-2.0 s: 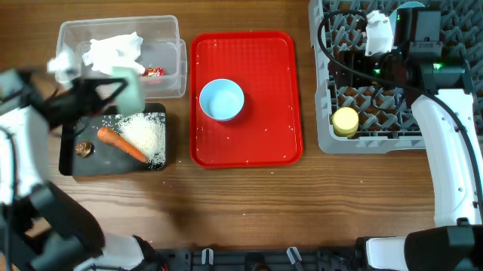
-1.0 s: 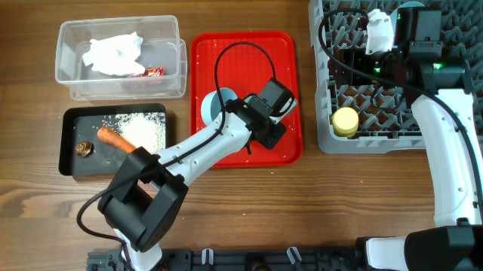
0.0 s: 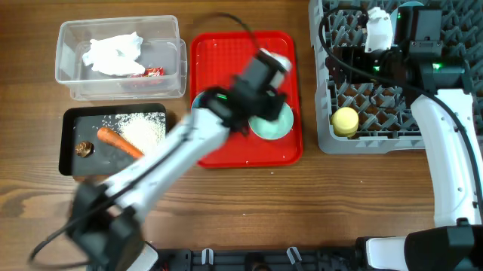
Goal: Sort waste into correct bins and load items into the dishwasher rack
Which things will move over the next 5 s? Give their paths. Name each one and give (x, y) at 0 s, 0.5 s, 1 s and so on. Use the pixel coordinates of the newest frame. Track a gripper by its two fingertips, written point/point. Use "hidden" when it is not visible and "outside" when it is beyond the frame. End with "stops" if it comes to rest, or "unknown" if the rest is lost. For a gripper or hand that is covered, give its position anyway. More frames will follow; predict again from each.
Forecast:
pale green bowl: (271, 118) (271, 118) (269, 114) (297, 55) (352, 14) (366, 20) (352, 34) (346, 41) (342, 47) stops
robot's left gripper: (266, 96)/(285, 105) (154, 69)/(191, 55) (109, 73)/(142, 51) stops
robot's right gripper: (326, 62)/(355, 60) (280, 96)/(295, 93) (284, 107)/(290, 105) (296, 74)/(296, 74) outside (376, 25)/(377, 25) (343, 43)/(359, 36) (307, 49)/(333, 40) (224, 109)/(233, 108) (233, 104)/(248, 103) (236, 100)/(247, 99)

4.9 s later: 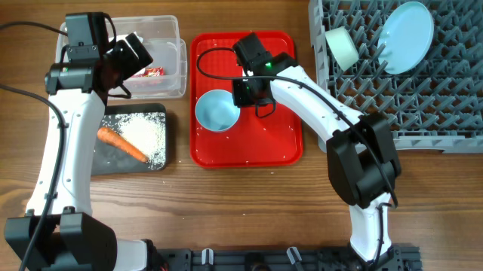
light blue bowl: (217, 111) (217, 111) (223, 100) hidden hidden hidden (371, 72) hidden (343, 91) stops
robot's right gripper: (239, 100)/(248, 99) (237, 106)/(242, 106) (345, 43)/(345, 43) (407, 57)/(408, 57) (414, 63)/(414, 62) (396, 72)/(396, 72) (373, 68)/(376, 66) (332, 82)/(358, 67) (324, 17)/(381, 7) (296, 66)/(344, 38) (326, 133)/(368, 116)

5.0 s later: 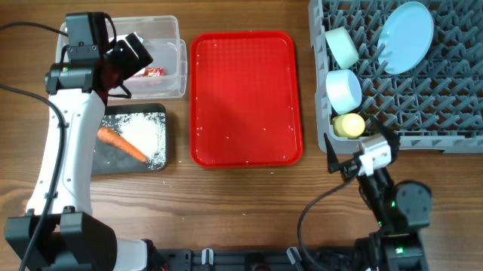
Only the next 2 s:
robot's left gripper: (109, 73)/(142, 52) (109, 74)/(142, 52) (109, 74)/(142, 52) (105, 73)/(147, 66) (122, 138)/(161, 137)
robot's right gripper: (326, 133)/(368, 116) (322, 148)/(363, 132) stops

